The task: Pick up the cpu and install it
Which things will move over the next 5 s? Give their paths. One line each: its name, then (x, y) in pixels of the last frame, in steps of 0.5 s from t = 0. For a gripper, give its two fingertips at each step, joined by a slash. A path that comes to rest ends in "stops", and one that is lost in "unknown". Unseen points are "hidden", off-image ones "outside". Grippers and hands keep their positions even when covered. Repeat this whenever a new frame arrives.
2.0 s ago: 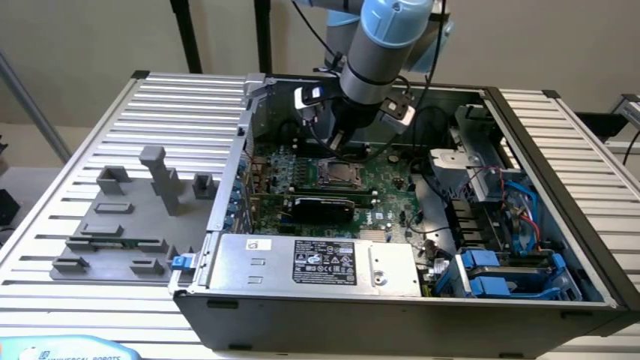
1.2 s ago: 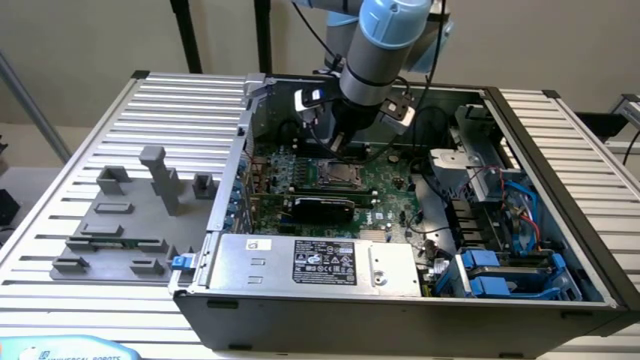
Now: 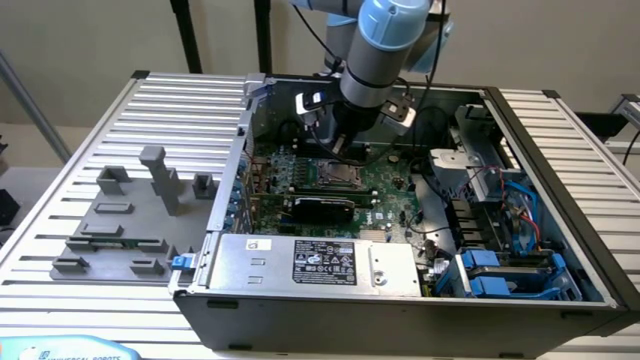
gripper: (336, 160)/(336, 160) (338, 161)/(338, 160) (339, 161)/(339, 160) (341, 161)/(341, 161) (342, 161)/(342, 161) (343, 161)/(343, 161) (343, 162)/(343, 161) (343, 161)/(344, 160) (344, 159)/(344, 159) (345, 152)/(345, 152) (344, 149)/(344, 148)

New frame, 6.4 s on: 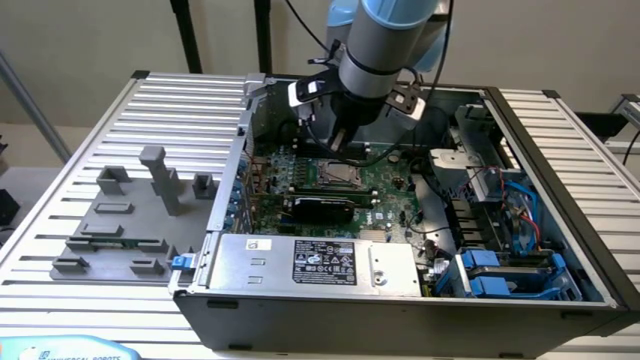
gripper: (335, 156)/(336, 156) (335, 161)/(335, 160) (334, 166)/(334, 166) (331, 172)/(331, 171) (327, 173)/(327, 173) (325, 176)/(325, 176) (323, 178)/(323, 178) (319, 178)/(319, 178) (316, 179)/(316, 179) (315, 182)/(315, 181) (314, 184)/(314, 184)

